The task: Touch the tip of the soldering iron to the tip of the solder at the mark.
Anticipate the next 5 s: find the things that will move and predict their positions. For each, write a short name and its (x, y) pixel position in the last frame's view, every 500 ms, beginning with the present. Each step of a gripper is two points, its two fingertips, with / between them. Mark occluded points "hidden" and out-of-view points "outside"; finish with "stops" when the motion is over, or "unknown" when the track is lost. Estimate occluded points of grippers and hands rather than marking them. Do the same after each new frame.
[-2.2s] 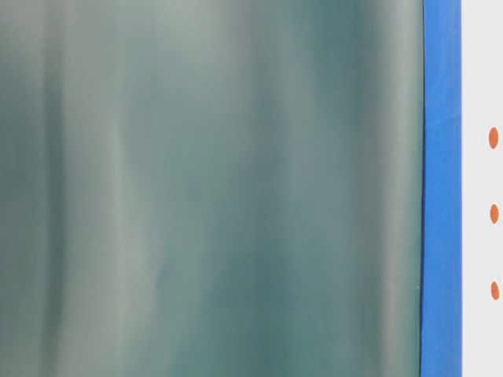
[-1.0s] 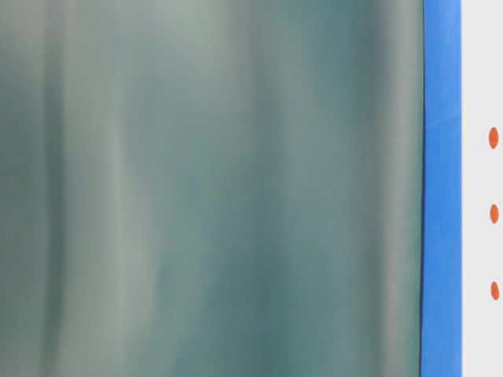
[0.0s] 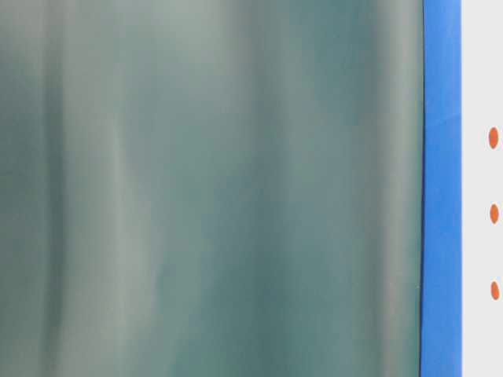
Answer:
red-handled soldering iron: hidden hidden hidden hidden (489, 22) (439, 63) (425, 76) (423, 79) (422, 80) (421, 83) (424, 107)
yellow solder wire: hidden hidden hidden hidden (496, 306) (448, 290) (442, 297) (450, 310) (473, 330) (495, 333) (501, 334)
left gripper: outside outside outside outside outside (419, 334)/(415, 324) (425, 343)/(421, 333) (432, 354)/(428, 344) (453, 371)/(449, 363) (476, 375)/(472, 370) outside
right gripper: outside outside outside outside outside (438, 28)/(431, 32) (436, 35)/(430, 38) (435, 42)/(428, 46) (434, 46)/(428, 50) (433, 54)/(427, 58) (437, 89)/(431, 92)

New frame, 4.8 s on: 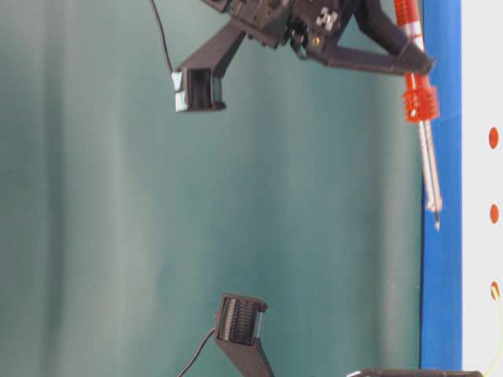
red-handled soldering iron: (419, 88) (436, 128) (452, 147) (458, 146) (460, 147) (460, 148) (460, 148) (460, 148) (460, 148) (443, 130) (423, 107)
yellow solder wire: (501, 333) (501, 335) (501, 335) (501, 335) (501, 333) (501, 332) (499, 335) (497, 337) (495, 340) (467, 345) (434, 350)
right gripper: (432, 65)/(426, 68) (449, 112)/(442, 114) (466, 131)/(459, 133) (473, 130)/(466, 132) (475, 131)/(468, 133) (475, 131)/(468, 134) (475, 131)/(468, 134) (475, 131)/(468, 134) (475, 131)/(468, 134) (458, 113)/(451, 115) (436, 90)/(430, 92)

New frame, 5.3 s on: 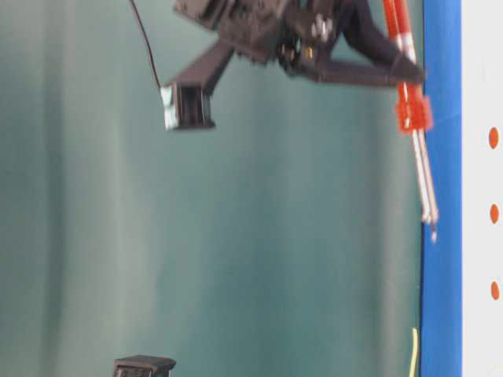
red-handled soldering iron: (411, 94) (412, 87) (414, 79) (422, 75) (426, 74) (438, 76) (454, 79) (458, 80) (461, 82) stops
yellow solder wire: (414, 353) (415, 333) (417, 314) (436, 300) (445, 297) (449, 300) (452, 301) stops
left gripper: outside outside (410, 334)/(406, 325) (451, 298)/(447, 287) (461, 293)/(458, 282) (465, 295)/(462, 285) (469, 297)/(465, 287) stops
right gripper: (424, 76)/(417, 79) (424, 55)/(417, 58) (425, 34)/(418, 38) (433, 28)/(426, 32) (437, 27)/(430, 31) (449, 34)/(442, 38) (465, 46)/(458, 49) (470, 50)/(463, 53) (473, 51)/(466, 55) stops

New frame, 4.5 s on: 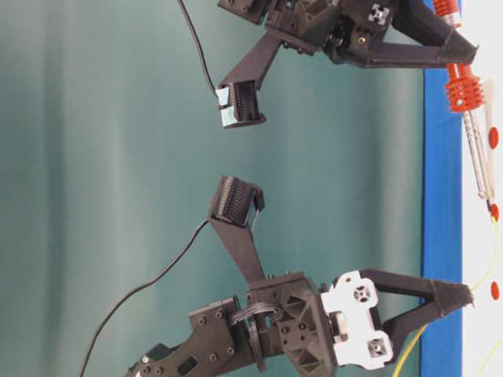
red-handled soldering iron: (463, 83) (463, 83) (463, 83) (463, 83) (463, 83) (463, 83) (446, 69) (425, 50) (428, 47) (440, 48) (452, 45)
yellow solder wire: (455, 301) (455, 301) (454, 300) (454, 300) (453, 300) (404, 315) (386, 321) (385, 318) (384, 289) (393, 261) (409, 254)
left gripper: (472, 299)/(469, 288) (472, 299)/(469, 288) (471, 298)/(468, 287) (471, 298)/(468, 287) (470, 298)/(467, 287) (404, 326)/(401, 316) (380, 337)/(377, 327) (379, 334)/(376, 324) (402, 283)/(399, 272) (437, 231)/(433, 221) (461, 221)/(457, 211)

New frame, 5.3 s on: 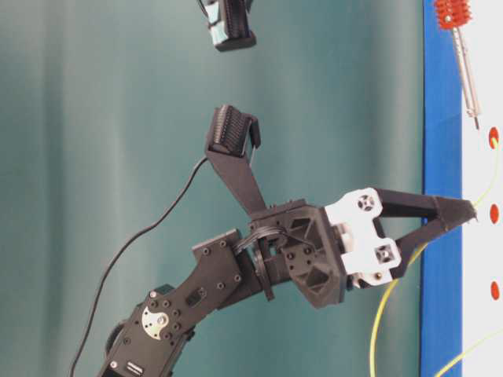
red-handled soldering iron: (460, 43) (471, 46) (471, 46) (471, 46) (471, 46) (471, 46) (471, 46) (445, 46) (411, 48) (377, 49) (360, 59)
yellow solder wire: (419, 251) (419, 251) (417, 251) (417, 251) (417, 251) (417, 251) (414, 254) (401, 268) (385, 285) (369, 303) (401, 325)
left gripper: (475, 214)/(472, 204) (475, 215)/(471, 204) (473, 216)/(469, 206) (473, 216)/(469, 206) (473, 216)/(469, 206) (473, 216)/(469, 206) (469, 218)/(465, 208) (440, 247)/(436, 237) (403, 286)/(398, 276) (365, 324)/(360, 315) outside

